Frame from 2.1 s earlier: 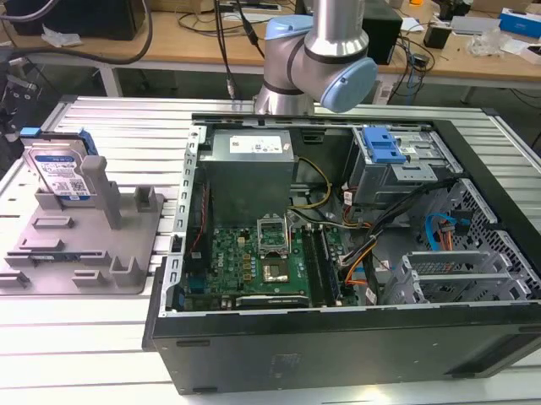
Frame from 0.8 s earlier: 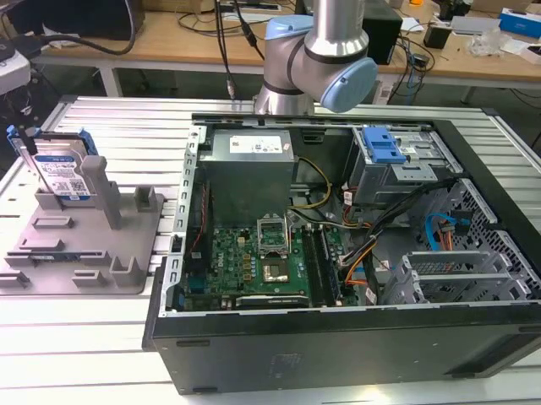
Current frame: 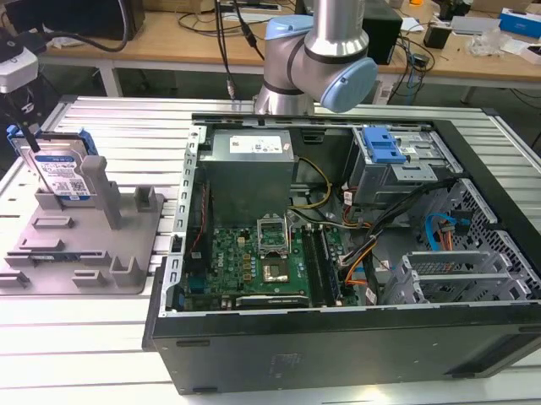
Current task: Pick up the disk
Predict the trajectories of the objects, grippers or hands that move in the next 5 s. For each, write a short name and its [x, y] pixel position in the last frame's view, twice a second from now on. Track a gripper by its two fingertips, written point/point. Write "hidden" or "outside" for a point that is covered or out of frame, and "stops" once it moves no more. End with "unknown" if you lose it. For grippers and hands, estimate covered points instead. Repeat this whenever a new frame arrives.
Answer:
black two-finger gripper: [36, 151]/[0, 163] [36, 150]/[0, 165] [34, 149]/[0, 167] [33, 150]/[0, 169] [34, 150]/[1, 171] [36, 149]/[5, 172] [38, 147]/[9, 173] [41, 144]/[13, 171] [44, 137]/[19, 162] [47, 130]/[25, 154] [51, 123]/[30, 146]

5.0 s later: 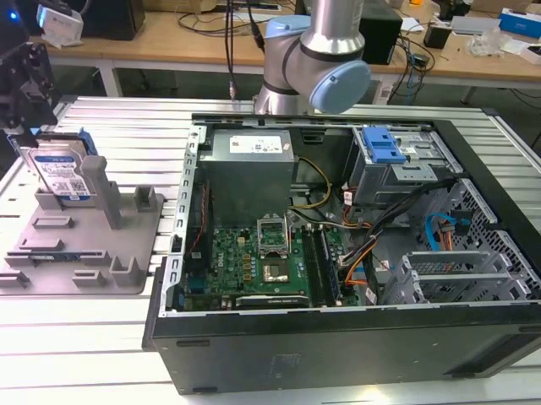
black two-finger gripper: [51, 123]/[30, 146] [43, 118]/[23, 140] [36, 114]/[16, 137] [34, 113]/[15, 137] [34, 113]/[14, 137] [34, 113]/[14, 137] [35, 116]/[16, 140] [36, 120]/[18, 143] [38, 123]/[19, 146] [40, 127]/[22, 150] [41, 131]/[24, 154]

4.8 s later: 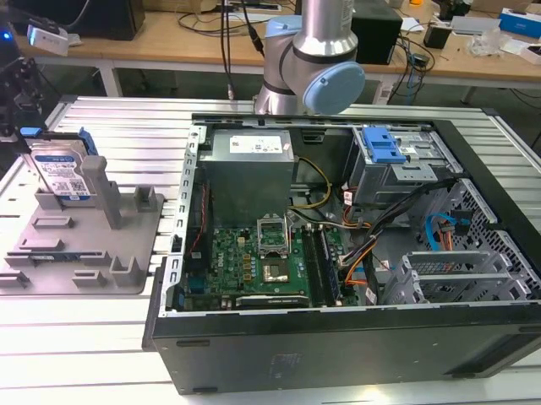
black two-finger gripper: [41, 130]/[24, 153] [42, 134]/[26, 156] [42, 137]/[27, 158] [41, 139]/[29, 158] [41, 141]/[30, 159] [40, 143]/[31, 159] stops

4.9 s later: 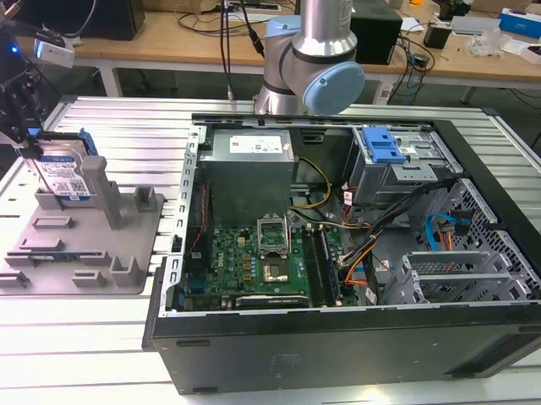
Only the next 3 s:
hard disk in blue caddy: [59, 167] [57, 162] [53, 152] [46, 136] [38, 119] [30, 102] [25, 88]
black two-finger gripper: [38, 147]/[33, 158] [36, 141]/[31, 152] [30, 129]/[24, 140] [19, 110]/[14, 121] [8, 89]/[2, 100] outside outside

